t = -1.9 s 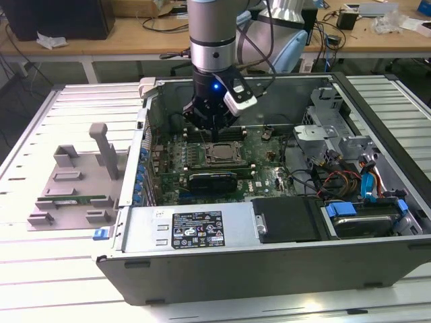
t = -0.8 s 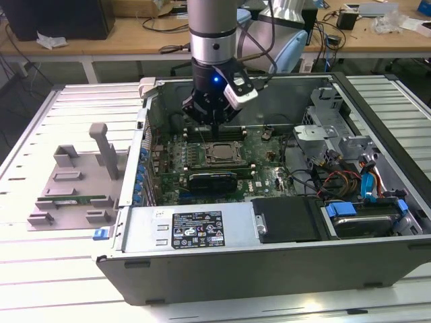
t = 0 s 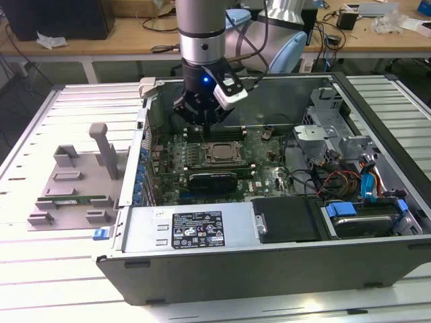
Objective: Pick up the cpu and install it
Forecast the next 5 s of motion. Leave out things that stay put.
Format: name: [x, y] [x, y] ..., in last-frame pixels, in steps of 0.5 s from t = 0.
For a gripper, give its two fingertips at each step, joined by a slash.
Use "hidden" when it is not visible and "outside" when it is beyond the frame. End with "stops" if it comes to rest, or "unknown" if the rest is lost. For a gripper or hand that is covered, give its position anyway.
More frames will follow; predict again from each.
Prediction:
thin metal CPU socket locking lever: [202, 137] [202, 137] [202, 137] [202, 137] [202, 137] [202, 137] [202, 136] [203, 136] [207, 135] [214, 136] [218, 137]
gripper: [208, 136]/[207, 136] [200, 136]/[199, 136] [193, 136]/[193, 137] [191, 131]/[191, 131] [190, 125]/[190, 125] [190, 124]/[190, 124] [191, 123]/[191, 123] [196, 124]/[196, 124] [203, 124]/[202, 124] [209, 125]/[209, 125] [210, 125]/[210, 125]

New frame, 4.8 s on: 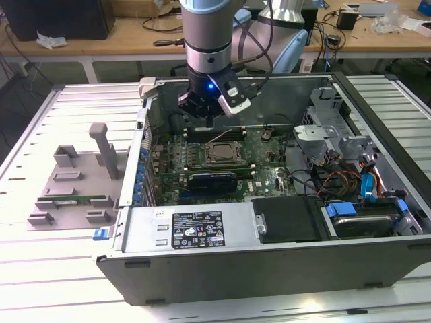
gripper: [210, 125]/[210, 125] [212, 127]/[211, 127] [213, 130]/[213, 130] [215, 132]/[215, 132] [219, 134]/[219, 134] [220, 134]/[220, 134] [221, 136]/[220, 136] [220, 135]/[220, 135] [222, 135]/[221, 135] stops

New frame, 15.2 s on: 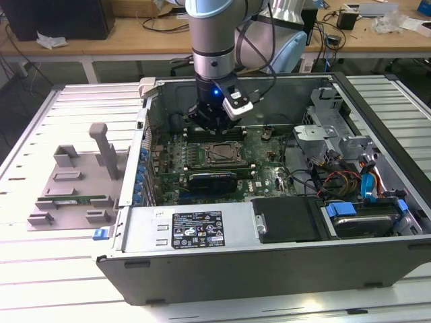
gripper: [219, 140]/[219, 140] [219, 142]/[219, 142] [220, 150]/[220, 150] [223, 152]/[222, 152] [223, 148]/[223, 148] [224, 143]/[224, 143] [224, 143]/[224, 143] [224, 143]/[224, 143] [224, 144]/[224, 144] [225, 148]/[224, 148] [225, 151]/[225, 151]

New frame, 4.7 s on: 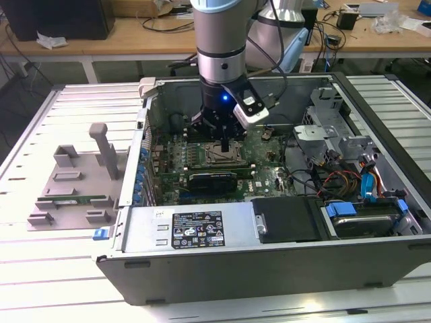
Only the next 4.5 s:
gripper: [225, 150]/[225, 150] [225, 152]/[225, 152] [224, 154]/[224, 154] [221, 157]/[221, 157] [217, 158]/[217, 158] [214, 160]/[214, 160] [213, 163]/[213, 163] [212, 163]/[212, 163] [212, 157]/[212, 157] [212, 151]/[212, 151]

